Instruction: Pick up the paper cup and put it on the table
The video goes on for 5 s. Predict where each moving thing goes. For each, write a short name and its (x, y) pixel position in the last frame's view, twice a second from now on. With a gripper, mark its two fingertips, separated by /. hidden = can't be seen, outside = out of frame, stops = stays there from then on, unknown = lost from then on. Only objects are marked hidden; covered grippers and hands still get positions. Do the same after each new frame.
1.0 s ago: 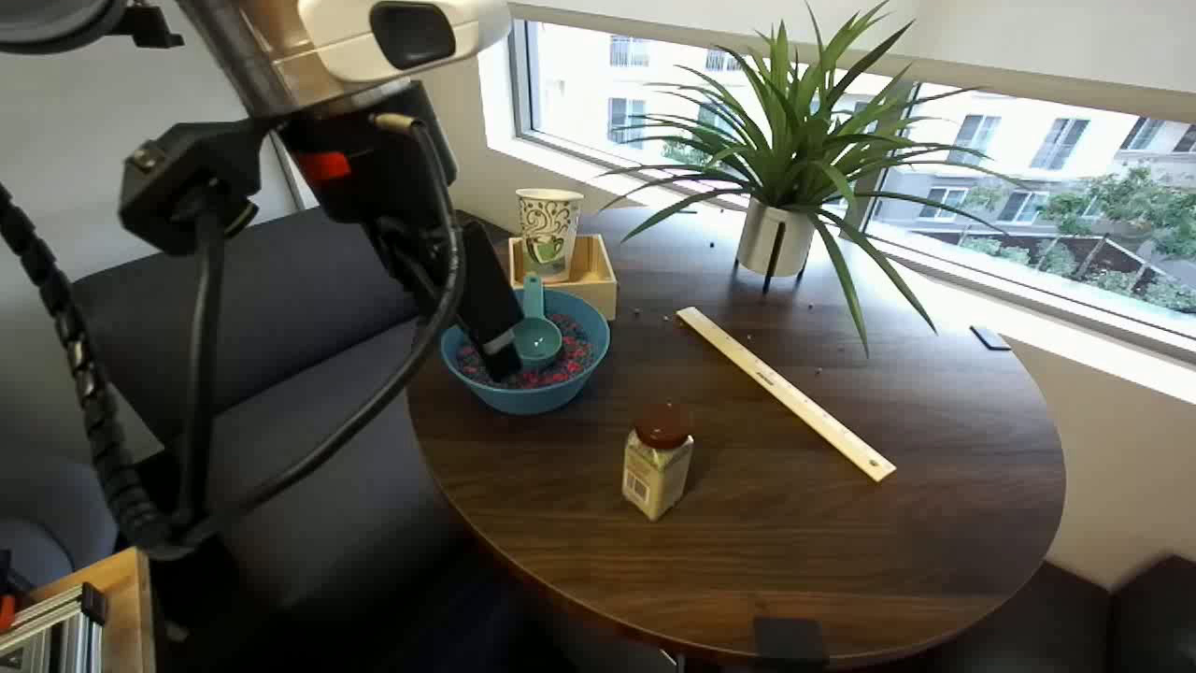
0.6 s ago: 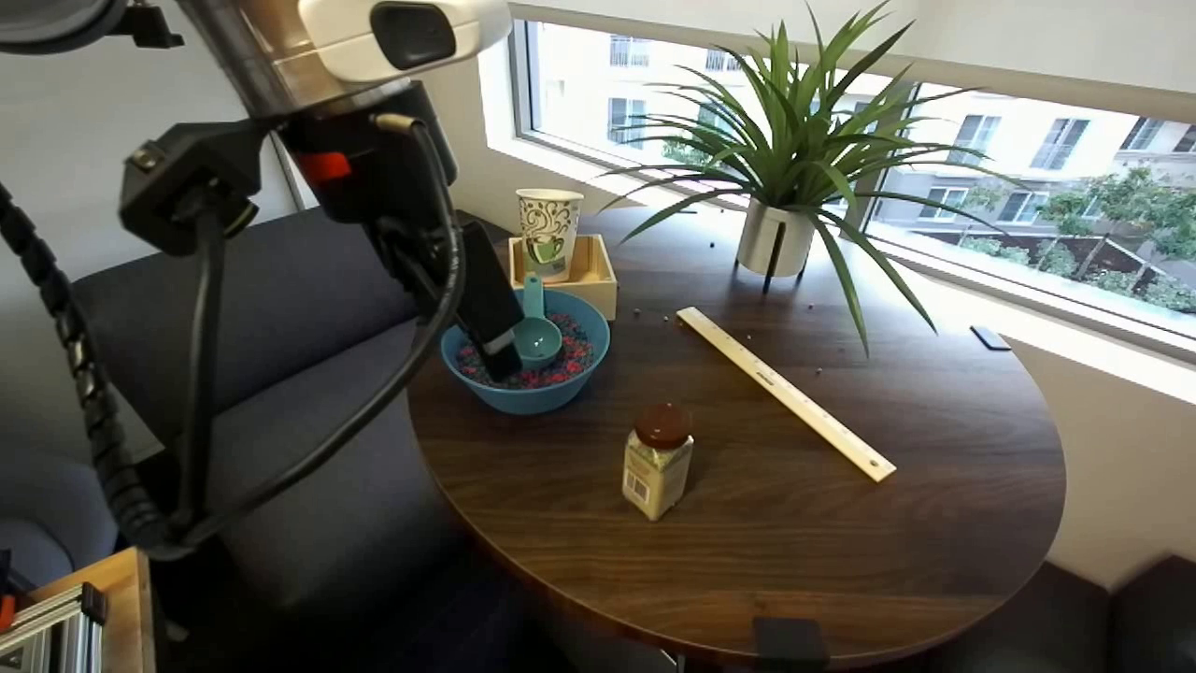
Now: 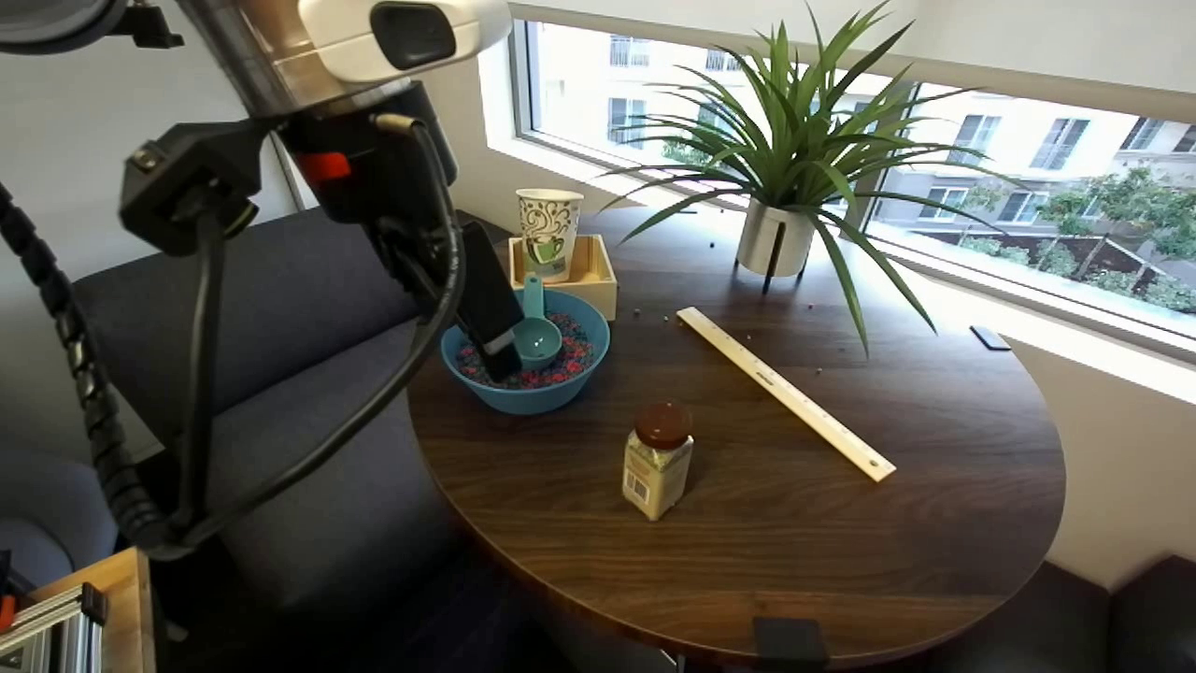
patterned paper cup: (548, 237) (548, 237) (548, 237) (548, 237) (548, 237) (548, 237) (547, 239) (546, 243) (546, 247) (551, 150) (527, 150)
gripper: (509, 372)/(451, 331) (519, 324)/(457, 292) (537, 146)/(472, 141) (539, 179)/(486, 170) (520, 199)/(488, 184) (528, 185)/(516, 164) (545, 207)/(537, 187) (553, 226)/(551, 220) (548, 221)/(548, 220) (554, 130)/(554, 129) (526, 129)/(526, 128)

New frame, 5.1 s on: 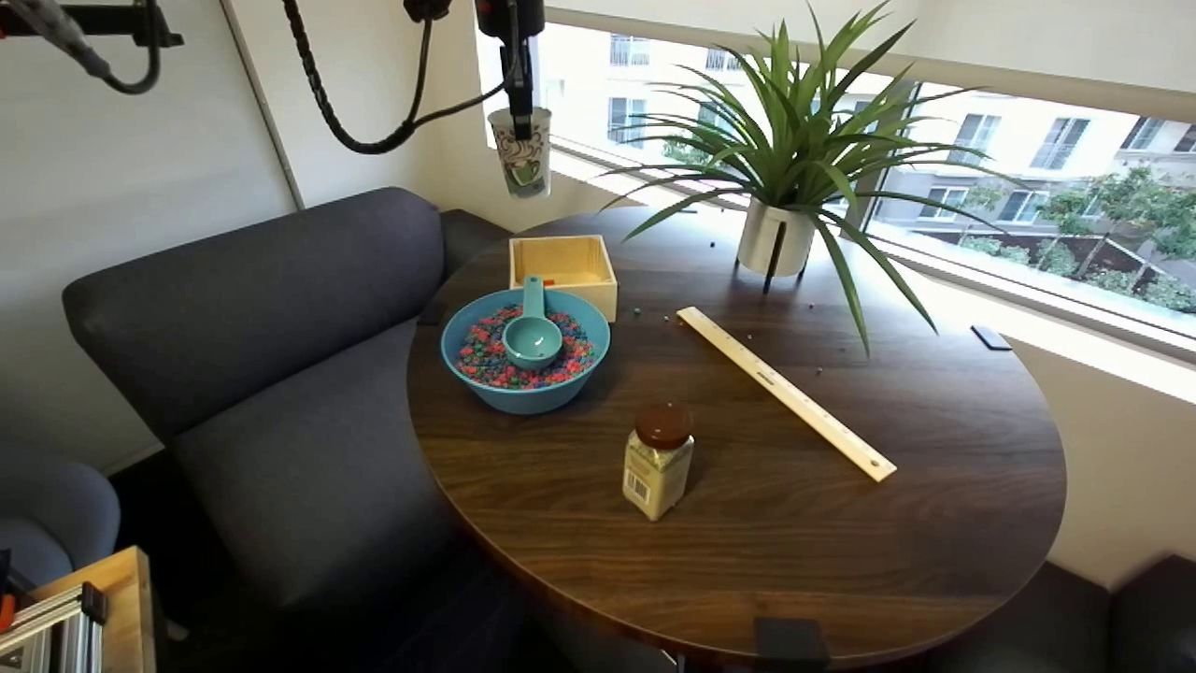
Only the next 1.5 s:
patterned paper cup: (523, 151) (558, 198) (569, 214) (571, 215)
gripper: (526, 140)/(526, 139) (558, 189)/(558, 188) (571, 207)/(571, 205) (575, 192)/(576, 172)

